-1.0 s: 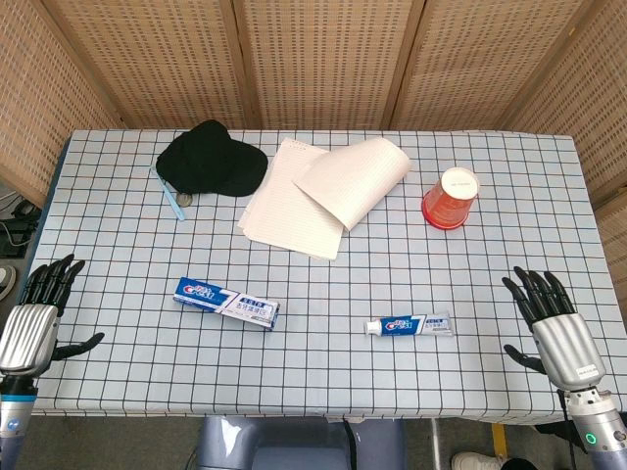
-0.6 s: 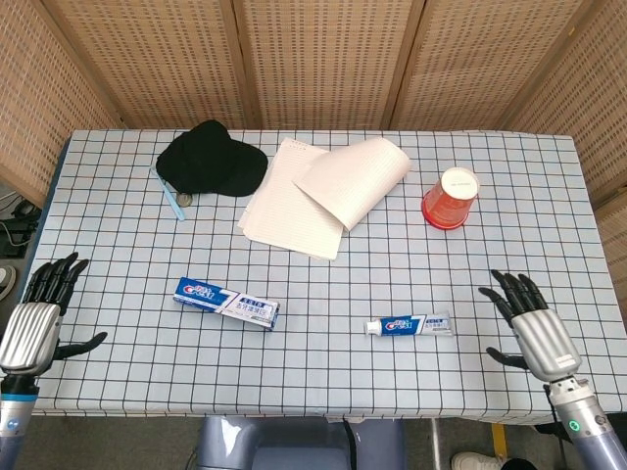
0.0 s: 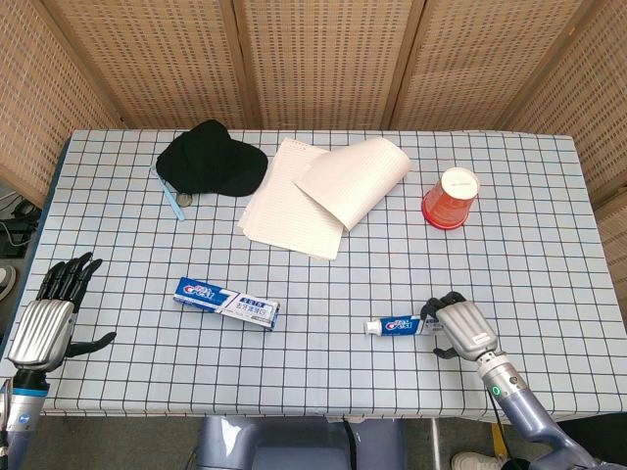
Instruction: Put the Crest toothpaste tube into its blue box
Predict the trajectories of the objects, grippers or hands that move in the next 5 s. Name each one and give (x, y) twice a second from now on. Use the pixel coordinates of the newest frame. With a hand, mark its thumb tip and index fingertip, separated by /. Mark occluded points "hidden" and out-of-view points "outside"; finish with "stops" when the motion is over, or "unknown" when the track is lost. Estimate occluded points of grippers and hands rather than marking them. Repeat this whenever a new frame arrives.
Crest toothpaste tube: (409, 325) (409, 325) (409, 323) (412, 319) (424, 312) (433, 308) (438, 306) (428, 298) (418, 270) (411, 262) (408, 264)
blue toothpaste box: (226, 303) (226, 303) (226, 303) (226, 303) (226, 303) (226, 303) (226, 303) (245, 283) (274, 275) (290, 275) (296, 273)
left robot hand: (115, 334)/(102, 260) (117, 335)/(105, 261) (119, 336)/(108, 262) (129, 336)/(126, 263) (170, 321)/(194, 267) (198, 319)/(230, 278) (211, 320)/(237, 286) (238, 299)/(249, 268) (272, 292)/(277, 260) (289, 294)/(294, 260) (294, 291)/(298, 258)
right robot hand: (435, 351)/(423, 316) (420, 344)/(409, 313) (416, 334)/(410, 310) (419, 330)/(415, 309) (433, 324)/(429, 301) (441, 319)/(438, 298) (445, 317)/(443, 297) (437, 310)/(434, 289) (432, 285)/(416, 248) (420, 277)/(402, 237) (414, 278)/(396, 240)

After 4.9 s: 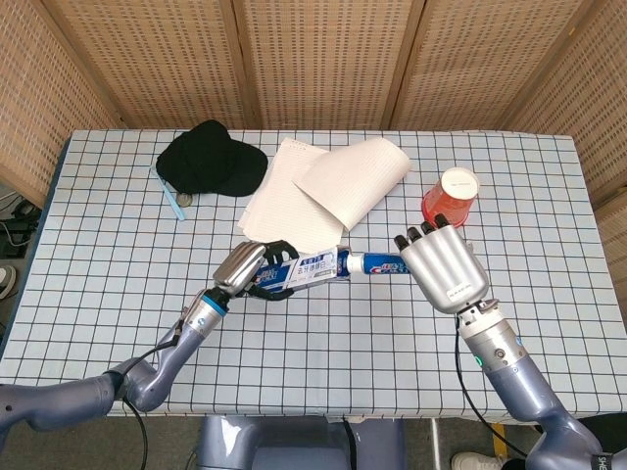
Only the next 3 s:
Crest toothpaste tube: (409, 263) (405, 267) (391, 271) hidden hidden hidden hidden
blue toothpaste box: (294, 272) (304, 274) (313, 279) (316, 280) (292, 272) (259, 275) (243, 288)
left robot hand: (293, 291)/(297, 258) (300, 293)/(305, 258) (312, 298)/(316, 263) (315, 299)/(318, 262) (287, 292)/(292, 257) (253, 292)/(259, 260) (238, 302)/(251, 258)
right robot hand: (415, 277)/(398, 239) (408, 281)/(391, 246) (384, 288)/(368, 259) (383, 286)/(346, 230) (452, 264)/(428, 196) (487, 274)/(472, 204) (494, 290)/(482, 222)

